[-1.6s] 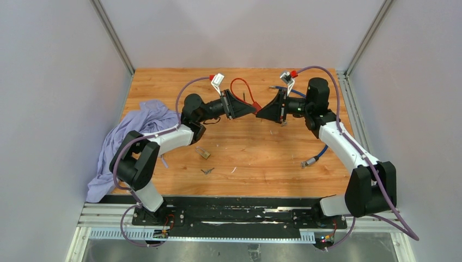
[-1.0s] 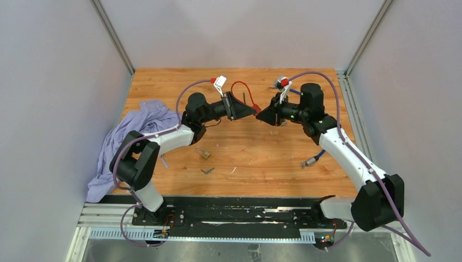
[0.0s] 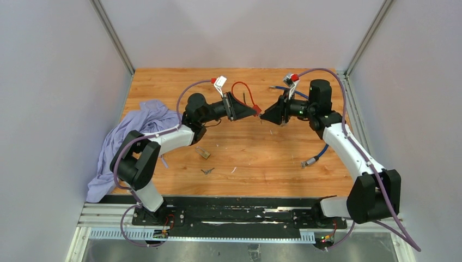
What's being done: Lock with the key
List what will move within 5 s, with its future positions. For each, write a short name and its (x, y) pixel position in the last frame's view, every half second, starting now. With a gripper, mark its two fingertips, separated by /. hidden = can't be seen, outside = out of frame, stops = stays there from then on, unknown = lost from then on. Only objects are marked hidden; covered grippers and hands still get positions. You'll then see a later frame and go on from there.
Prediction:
red cable padlock: (246, 98) (246, 98) (246, 98) (246, 98) (246, 98) (246, 98) (246, 98) (238, 94) (229, 89) (234, 93) (241, 97)
small silver keys: (261, 118) (261, 118) (261, 118) (260, 118) (260, 119) (259, 119) (258, 119) (253, 113) (247, 106) (252, 111) (258, 117)
robot's left gripper: (255, 111)/(256, 111) (255, 111)/(256, 111) (255, 111)/(256, 111) (255, 111)/(256, 111) (255, 111)/(256, 111) (256, 110)/(256, 111) (255, 110)/(255, 111) (251, 112)/(251, 113) (241, 100)/(241, 102) (246, 101)/(246, 103) (252, 109)/(252, 111)
robot's right gripper: (261, 116)/(264, 111) (259, 114)/(260, 113) (259, 116)/(260, 114) (259, 116)/(259, 115) (258, 118)/(259, 116) (257, 117)/(257, 116) (257, 118)/(257, 117) (254, 121)/(254, 120) (251, 126)/(252, 121) (256, 117)/(258, 112) (257, 116)/(258, 113)

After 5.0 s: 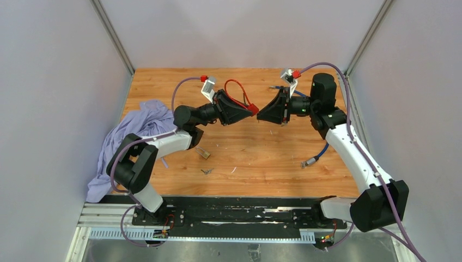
red cable padlock: (241, 98) (242, 100) (241, 103) (241, 106) (242, 108) (243, 109) (242, 111) (240, 104) (238, 97) (239, 99) (239, 103)
small silver keys: (258, 117) (257, 120) (256, 124) (256, 125) (255, 127) (255, 129) (253, 132) (253, 125) (253, 118) (252, 120) (252, 124)
robot's left gripper: (253, 109)/(252, 111) (253, 110)/(253, 113) (252, 114)/(252, 117) (252, 116)/(251, 120) (251, 118)/(251, 122) (251, 120)/(250, 123) (249, 122)/(249, 125) (248, 113)/(248, 117) (249, 108)/(248, 110) (249, 109)/(249, 112) (249, 113)/(249, 117)
robot's right gripper: (257, 116)/(258, 113) (256, 116)/(256, 114) (255, 119)/(255, 118) (255, 122)/(255, 121) (254, 126)/(254, 126) (254, 128)/(254, 128) (252, 129)/(252, 129) (253, 123)/(254, 118) (253, 116)/(253, 113) (250, 117)/(250, 117) (251, 121)/(250, 120)

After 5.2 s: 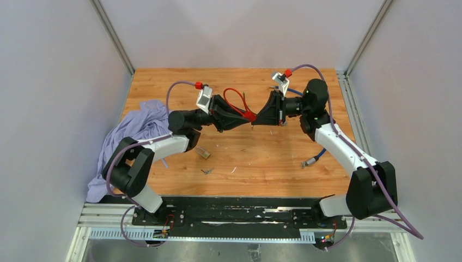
red cable padlock: (240, 105) (240, 107) (240, 108) (234, 106) (225, 94) (220, 87) (225, 90) (228, 97) (230, 101) stops
small silver keys: (253, 125) (252, 127) (251, 128) (248, 127) (241, 113) (236, 104) (239, 104) (241, 109) (243, 113) stops
robot's left gripper: (249, 115)/(249, 119) (249, 116)/(248, 120) (248, 118)/(248, 121) (243, 115)/(243, 118) (239, 111)/(239, 114) (228, 89)/(229, 90) (233, 97)/(234, 95) (236, 108)/(236, 105) (238, 110)/(238, 107) stops
robot's right gripper: (251, 122)/(251, 122) (251, 124)/(250, 124) (250, 127)/(250, 127) (248, 124)/(248, 124) (243, 123)/(243, 122) (251, 122)/(252, 116) (259, 119)/(261, 113) (251, 120)/(255, 112) (243, 117)/(249, 110) (242, 116)/(247, 113) (241, 116)/(246, 113)

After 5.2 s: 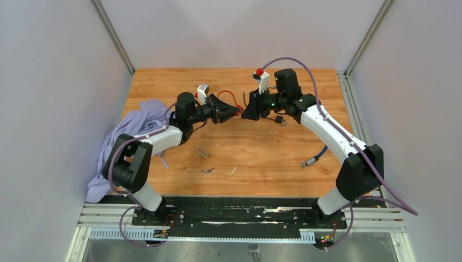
red cable padlock: (231, 102) (231, 102) (230, 102) (230, 102) (228, 103) (225, 105) (206, 97) (204, 93) (223, 83) (232, 87) (234, 89)
small silver keys: (243, 116) (242, 116) (242, 116) (240, 116) (239, 118) (237, 120) (220, 108) (218, 105) (236, 102) (247, 111) (246, 113)
robot's left gripper: (239, 112)/(239, 109) (239, 112)/(239, 109) (238, 111)/(239, 109) (239, 111)/(239, 109) (237, 113)/(238, 110) (232, 114)/(232, 112) (217, 106)/(218, 104) (211, 101)/(211, 98) (232, 94)/(232, 94) (241, 101)/(241, 102) (242, 102)/(242, 103)
robot's right gripper: (241, 116)/(246, 113) (242, 116)/(245, 114) (240, 117)/(244, 114) (239, 116)/(242, 114) (240, 117)/(242, 116) (237, 120)/(238, 119) (237, 124)/(238, 124) (237, 132)/(241, 128) (249, 111)/(253, 105) (248, 107)/(248, 103) (244, 110)/(244, 109)

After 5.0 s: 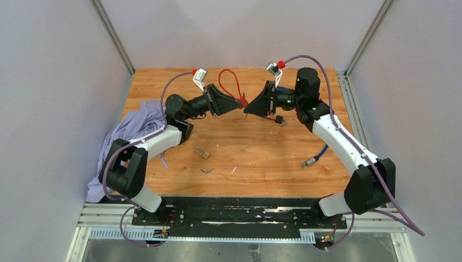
red cable padlock: (234, 89) (234, 89) (234, 89) (233, 90) (232, 98) (231, 102) (231, 102) (231, 102) (230, 103) (223, 103) (205, 96)
small silver keys: (246, 113) (246, 112) (245, 111) (246, 111) (246, 116) (245, 118) (243, 117) (243, 117) (241, 118) (238, 119) hidden
robot's left gripper: (242, 102)/(242, 103) (242, 102)/(242, 103) (242, 102)/(242, 102) (242, 101)/(242, 101) (241, 112)/(242, 110) (240, 113)/(241, 111) (240, 113)/(241, 111) (240, 113)/(241, 111) (239, 113)/(240, 111) (231, 114)/(231, 111) (213, 104)/(214, 101)
robot's right gripper: (244, 110)/(244, 109) (245, 110)/(246, 109) (245, 110)/(246, 109) (244, 111)/(247, 107) (246, 107)/(253, 102) (242, 117)/(250, 111) (242, 119)/(248, 115) (241, 119)/(245, 117) (243, 118)/(244, 118) (238, 120)/(239, 119) (238, 128)/(239, 128)

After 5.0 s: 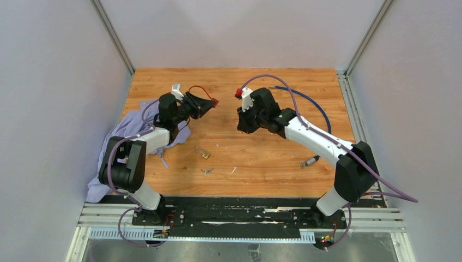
red cable padlock: (205, 96) (208, 98) (210, 105) (222, 120) (231, 132) (231, 137) stops
black cable padlock: hidden (265, 114) (265, 114) (265, 114) (265, 114) (265, 114) (265, 114) (265, 114) (266, 116) (264, 115) (253, 109)
robot's left gripper: (214, 104)/(215, 102) (214, 108)/(216, 107) (214, 117)/(217, 116) (227, 133)/(229, 133) (234, 146)/(236, 145) (229, 145)/(237, 144) (217, 136)/(229, 137) (217, 128)/(230, 130) (214, 124)/(228, 127) (205, 106)/(219, 110) (219, 105)/(228, 104)
robot's right gripper: (239, 127)/(240, 126) (242, 139)/(243, 138) (240, 155)/(241, 154) (241, 160)/(244, 155) (253, 141)/(259, 134) (267, 130)/(274, 125) (277, 122)/(286, 114) (277, 125)/(282, 116) (277, 124)/(279, 120) (276, 121)/(279, 116) (263, 122)/(266, 116)

